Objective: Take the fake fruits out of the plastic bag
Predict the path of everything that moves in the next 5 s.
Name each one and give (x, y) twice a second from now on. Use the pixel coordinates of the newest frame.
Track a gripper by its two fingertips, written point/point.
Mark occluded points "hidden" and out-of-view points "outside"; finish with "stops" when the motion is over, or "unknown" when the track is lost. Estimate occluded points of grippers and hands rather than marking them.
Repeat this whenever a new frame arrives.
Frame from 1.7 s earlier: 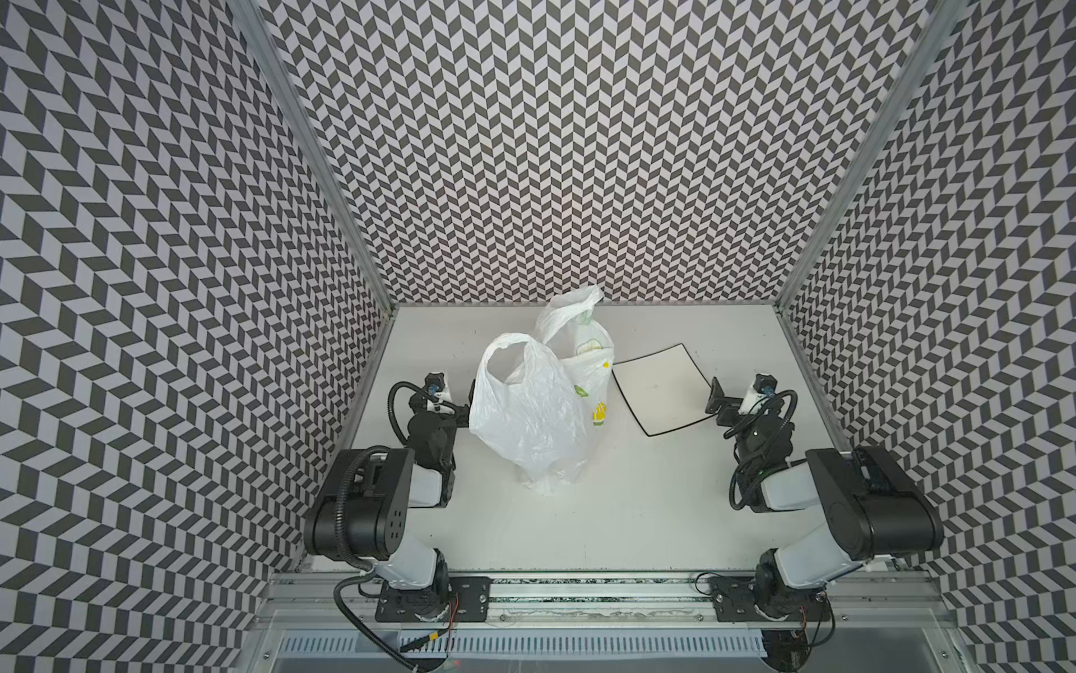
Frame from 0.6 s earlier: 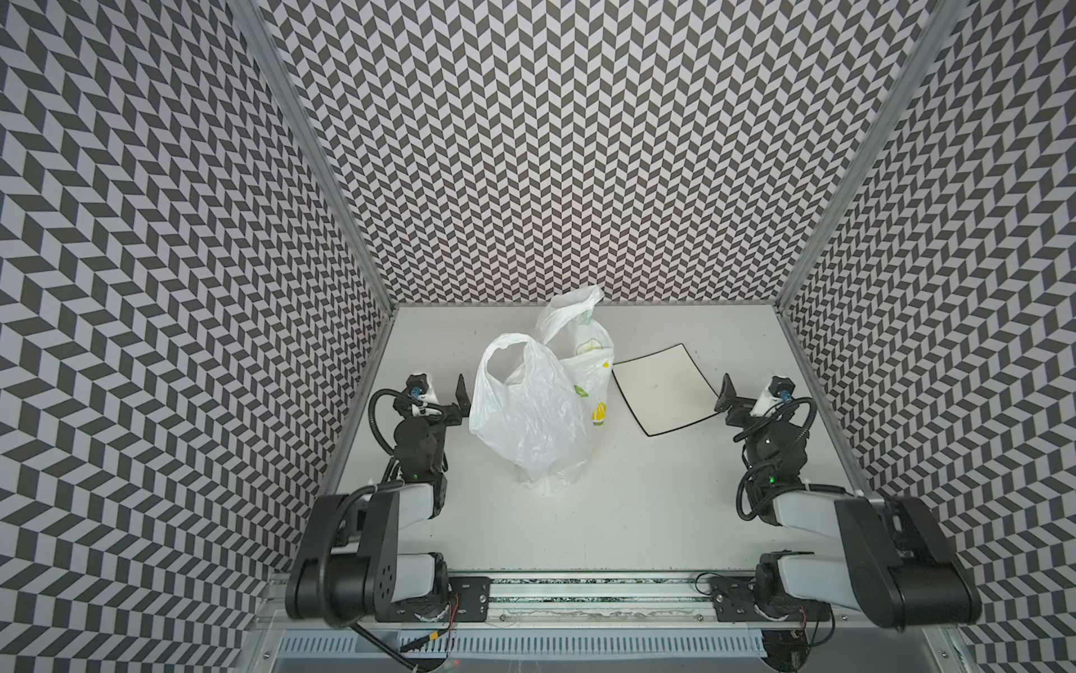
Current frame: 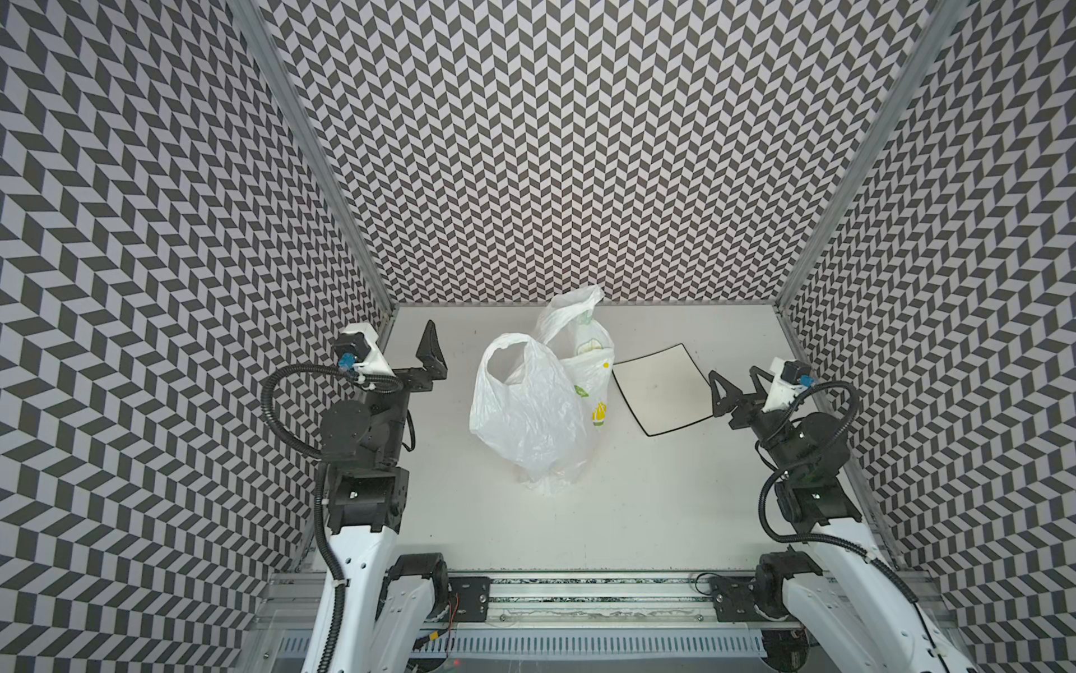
white plastic bag: (541, 394) (541, 394) (541, 394) (541, 394) (541, 394) (541, 394) (546, 381) (551, 368) (555, 360) (556, 368) (558, 377)
robot's left gripper: (378, 325)/(433, 323) (443, 303)/(490, 338) (485, 323)/(507, 350) (514, 348)/(515, 349) (516, 351)/(516, 352) (518, 354)/(518, 355) (488, 299)/(489, 299) (501, 283)/(515, 309) (470, 301)/(511, 329) (529, 306)/(564, 303) (558, 317)/(586, 311)
robot's right gripper: (710, 373)/(747, 369) (675, 376)/(707, 359) (667, 376)/(698, 357) (645, 343)/(679, 315) (597, 330)/(624, 289) (568, 288)/(586, 262) (567, 266)/(568, 264) (600, 279)/(602, 279) (591, 316)/(592, 316) (578, 340)/(579, 340) (581, 341)/(582, 341)

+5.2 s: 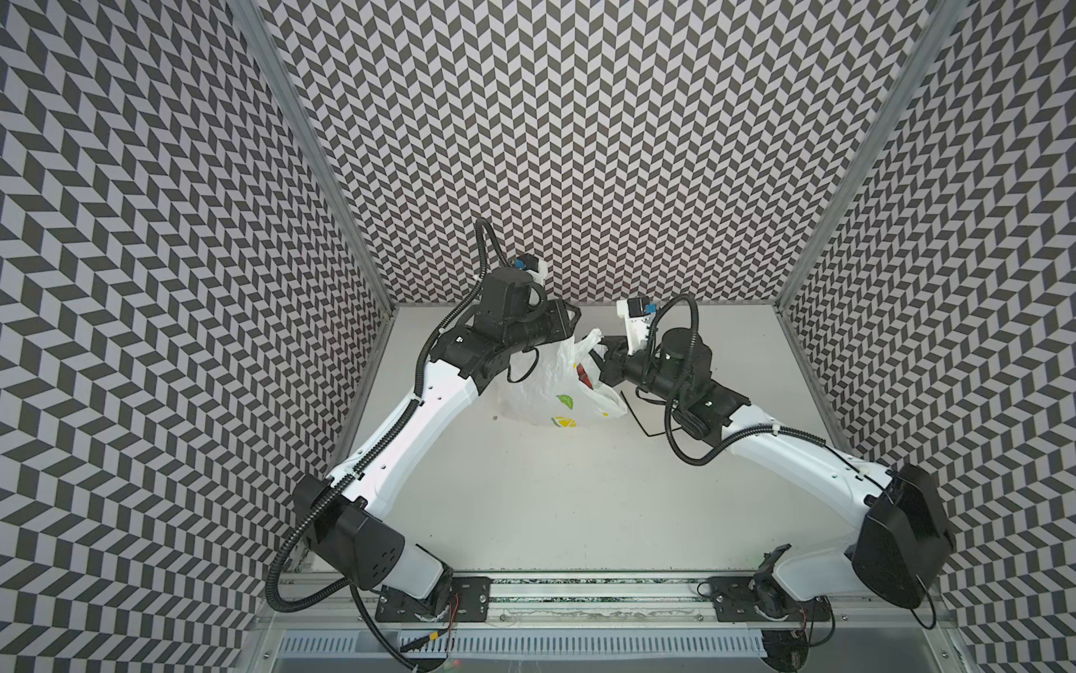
white plastic bag: (558, 380) (562, 386) (566, 391) (567, 392) (567, 392) (561, 388) (559, 353) (541, 325) (552, 353) (559, 373) (560, 375)
red fake strawberry: (582, 375) (572, 386) (562, 397) (559, 399) (557, 399) (559, 397) hidden hidden (543, 380) stops
small orange fake fruit: hidden hidden (540, 405) hidden hidden (533, 409) hidden hidden hidden hidden (521, 390)
robot's left gripper: (567, 314)/(580, 311) (536, 362)/(537, 362) (528, 406)/(529, 406) (534, 399)/(535, 399) (534, 400)/(534, 400) (507, 395)/(507, 395) (507, 318)/(508, 318) (480, 246)/(481, 247) (505, 363)/(505, 363) (516, 392)/(517, 392) (516, 392)/(516, 392)
robot's right gripper: (582, 341)/(583, 341) (626, 345)/(628, 345) (632, 408)/(658, 387) (614, 428)/(626, 383) (595, 445)/(599, 411) (603, 398)/(604, 396) (621, 277)/(622, 276) (599, 232)/(600, 232) (608, 340)/(609, 339) (637, 355)/(662, 349) (585, 375)/(600, 351)

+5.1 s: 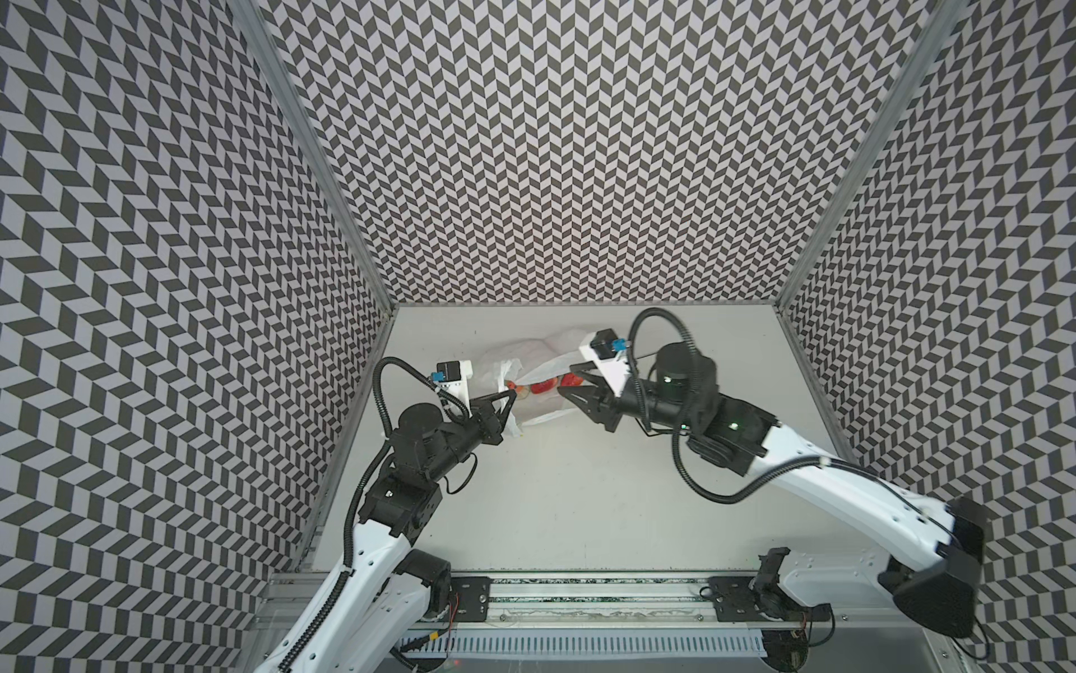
red fake strawberry: (541, 384) (530, 389) hidden hidden hidden hidden hidden hidden (563, 382) (684, 333) hidden
robot's left gripper: (514, 392)/(515, 392) (506, 400)/(507, 400) (504, 427)/(505, 427) (512, 427)/(513, 427) (526, 428)/(527, 428) (523, 426)/(523, 426) (513, 412)/(513, 412) (510, 406)/(510, 405) stops
robot's right gripper: (560, 387)/(572, 369) (529, 401)/(541, 392) (543, 395)/(567, 389) (540, 367)/(571, 369) (530, 361)/(563, 368) (540, 364)/(557, 367) (537, 370)/(554, 367) (530, 385)/(544, 376) (550, 375)/(562, 362) (676, 318)/(694, 321) (662, 374)/(679, 379)

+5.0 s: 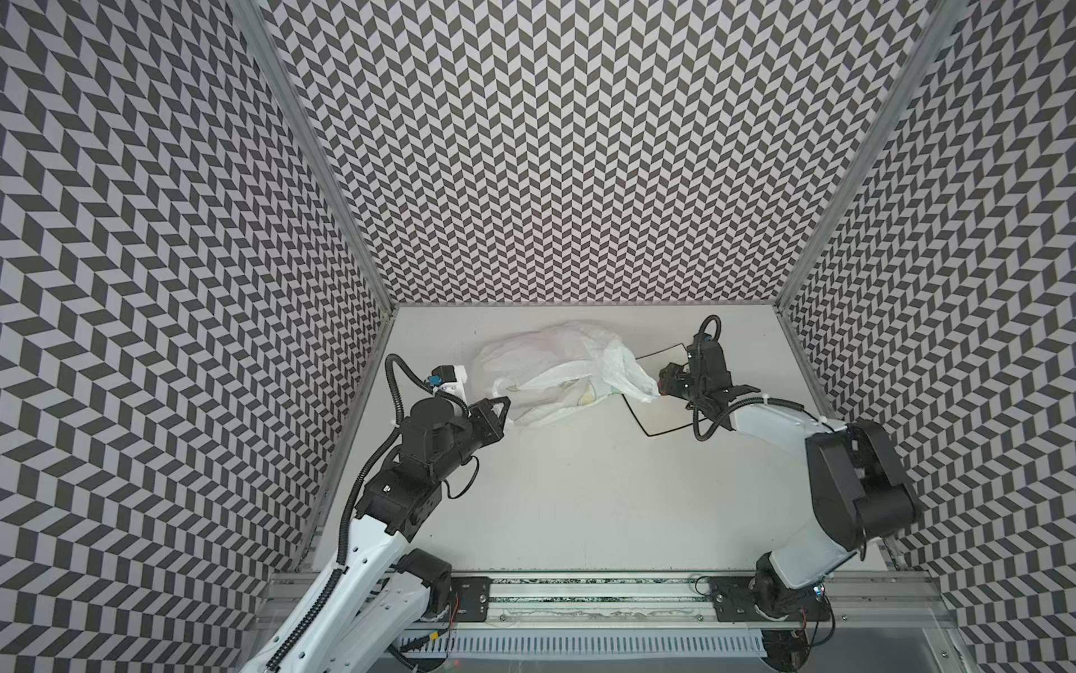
white plastic bag: (558, 372) (558, 372) (558, 372) (560, 372) (546, 379) (542, 385) (537, 392) (531, 398) (525, 400) (520, 399) (515, 399)
robot's left gripper: (508, 400)/(508, 400) (506, 400)/(506, 400) (506, 400)/(506, 399) (503, 407)/(503, 407) (497, 418)/(498, 418) (487, 429)/(488, 428) (484, 439)/(485, 439) (490, 456)/(491, 456) (498, 459)/(499, 459) (501, 459)/(501, 459) (496, 450)/(497, 450)
robot's right gripper: (662, 374)/(679, 379) (652, 380)/(668, 385) (662, 360)/(691, 368) (639, 343)/(658, 335) (529, 415)/(537, 397) (503, 442)/(507, 431) (507, 413)/(525, 404) (508, 402)/(530, 400) (486, 393)/(512, 391) (459, 404)/(486, 394) (474, 405)/(487, 399)

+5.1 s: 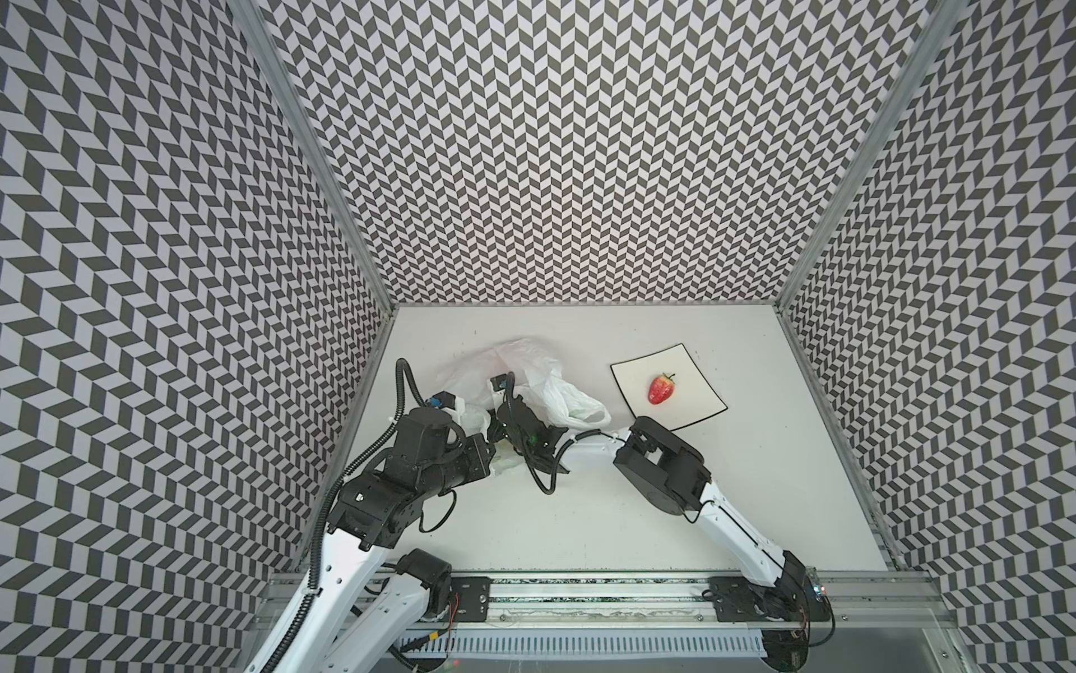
white plastic bag: (514, 399) (514, 399) (513, 399) (513, 399) (513, 399) (513, 399) (513, 399) (511, 397) (508, 392) (550, 368) (541, 382)
small orange fake fruit: hidden (504, 409) (550, 431) (593, 422) (636, 413) (662, 407) hidden hidden hidden (662, 407) (662, 407)
robot's left gripper: (494, 449)/(495, 449) (485, 429)/(486, 429) (486, 425)/(487, 424) (489, 421)/(490, 420) (492, 420)/(493, 420) (494, 420)/(495, 420) (494, 421)/(495, 420) (491, 423)/(492, 423) (489, 414)/(489, 414) (502, 352)/(502, 352) (487, 417)/(503, 415)
robot's right gripper: (479, 407)/(491, 402) (496, 410)/(507, 403) (542, 437)/(552, 427) (663, 388)/(676, 388) (665, 412)/(677, 414) (661, 398)/(689, 403) (598, 412)/(619, 387) (564, 433)/(578, 408) (569, 379)/(570, 378) (601, 321)/(602, 321) (601, 339)/(602, 339)

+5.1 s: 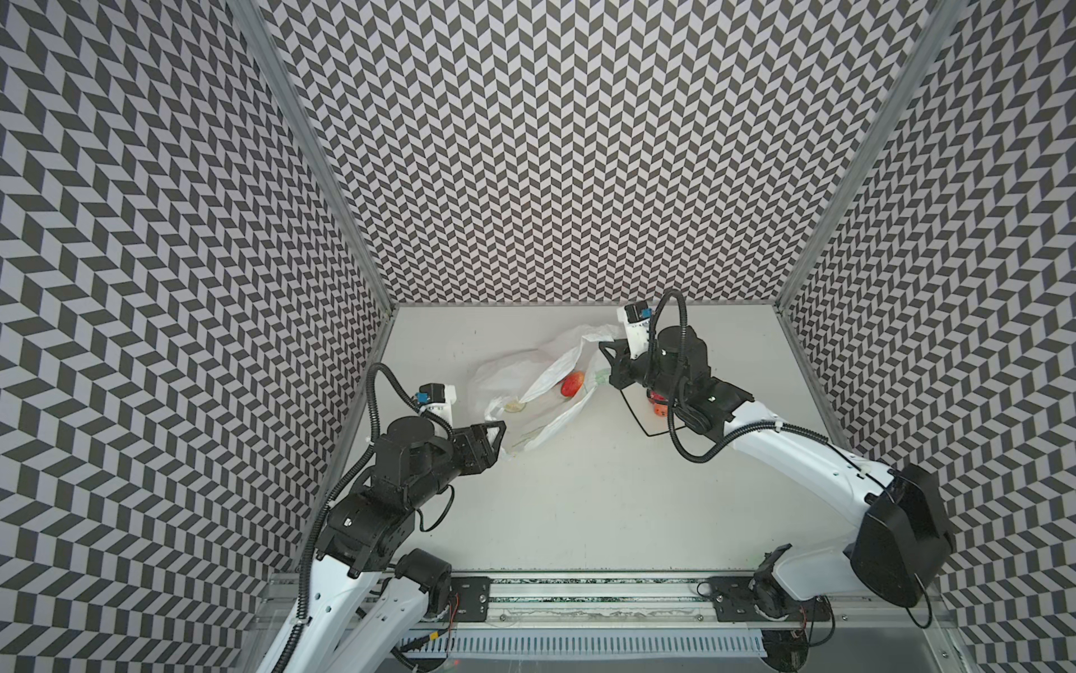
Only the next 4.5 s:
white plastic bag: (540, 385) (542, 398) (542, 405) (539, 404) (537, 402) (535, 401) (547, 416) (557, 419) (558, 422) (557, 433)
robot's left gripper: (479, 429)/(504, 425) (440, 383)/(483, 379) (530, 369)/(567, 382) (528, 377)/(562, 395) (529, 374)/(542, 381) (523, 359)/(524, 359) (528, 351)/(528, 351) (534, 366)/(535, 366) stops
robot's right gripper: (599, 345)/(600, 345) (591, 354)/(592, 353) (581, 352)/(582, 351) (583, 356)/(584, 355) (587, 358)/(587, 357) (577, 335)/(580, 334) (588, 348)/(601, 343) (632, 378)/(656, 362) (590, 422)/(599, 409) (558, 426)/(565, 414)

